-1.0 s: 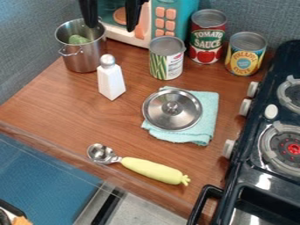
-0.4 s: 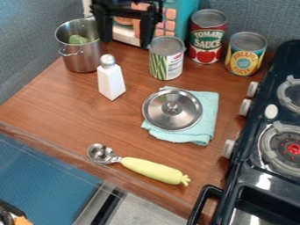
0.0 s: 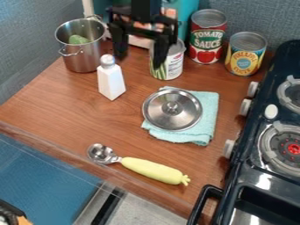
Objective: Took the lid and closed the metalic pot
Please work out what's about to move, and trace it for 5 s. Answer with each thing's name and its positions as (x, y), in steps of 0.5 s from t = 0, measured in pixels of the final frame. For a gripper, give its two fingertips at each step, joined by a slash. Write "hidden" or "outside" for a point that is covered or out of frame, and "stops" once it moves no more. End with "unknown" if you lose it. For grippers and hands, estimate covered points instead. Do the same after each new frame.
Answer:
round metal pot lid: (172, 109) (172, 109) (172, 109) (172, 109) (172, 109) (172, 109) (172, 109) (172, 110) (174, 108) (166, 75) (139, 35)
black robot gripper: (120, 59)/(157, 69) (135, 77)/(169, 88) (149, 86)/(182, 96) (154, 92)/(187, 102) (158, 98)/(191, 108) (155, 101)/(187, 113) (156, 109)/(187, 119) (165, 112)/(181, 117) (168, 111)/(179, 113) (157, 76)/(170, 78) (130, 36)/(143, 37)

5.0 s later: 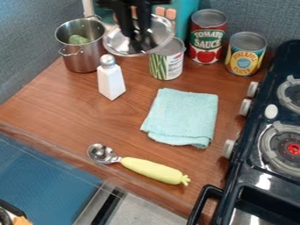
round metal pot lid: (139, 35) (111, 18) (85, 4) (70, 14) (73, 26) (79, 32) stops
black robot gripper: (130, 36)/(143, 37) (102, 18)/(114, 17) (76, 2)/(88, 1) (63, 13)/(75, 12) (67, 27)/(78, 26) (73, 33)/(85, 31) (71, 33)/(90, 31) (68, 33)/(95, 30) (70, 28)/(102, 25) (81, 20)/(115, 18) (94, 31)/(129, 31)

